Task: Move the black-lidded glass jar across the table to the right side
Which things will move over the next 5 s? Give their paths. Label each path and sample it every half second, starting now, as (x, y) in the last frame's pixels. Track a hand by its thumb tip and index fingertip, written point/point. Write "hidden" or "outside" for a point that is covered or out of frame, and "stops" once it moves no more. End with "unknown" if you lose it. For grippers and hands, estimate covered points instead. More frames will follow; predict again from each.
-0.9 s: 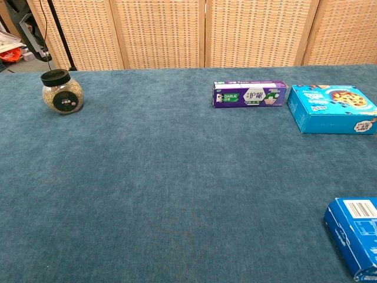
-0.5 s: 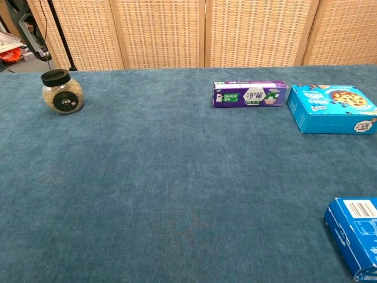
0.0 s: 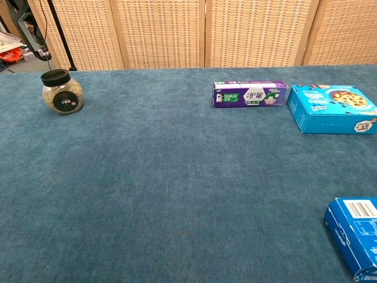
black-lidded glass jar: (62, 92) (62, 92) (62, 92) (62, 92) (64, 94) (97, 97) (129, 101) (158, 110) (197, 128) (224, 144) (224, 144)
left robot hand: outside (2, 16)/(6, 8) (31, 33)/(36, 26) (58, 67)/(64, 61) (52, 73)/(61, 71) (77, 81)/(89, 76) (103, 85)/(120, 79) (131, 93)/(148, 87) (169, 110)/(188, 104) (193, 118)/(216, 117) (162, 74)/(178, 60)

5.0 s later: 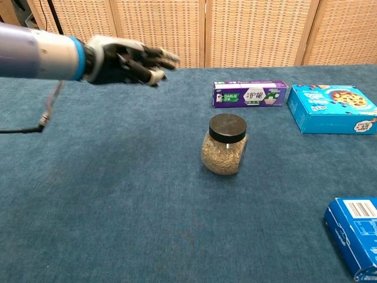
black-lidded glass jar: (224, 144) (224, 144) (224, 144) (224, 144) (224, 144) (224, 144) (224, 144) (236, 144) (272, 143) (318, 143) (347, 146)
left robot hand: (162, 74)/(178, 60) (45, 52)/(42, 0) outside outside outside outside outside outside outside outside outside
right robot hand: outside outside outside (252, 46)/(194, 64) (159, 98)/(124, 114) (142, 132)/(131, 138) (158, 136)/(167, 141) (201, 137)/(213, 145) (235, 137)/(247, 146) (279, 138)/(292, 146) (310, 141)/(325, 149)

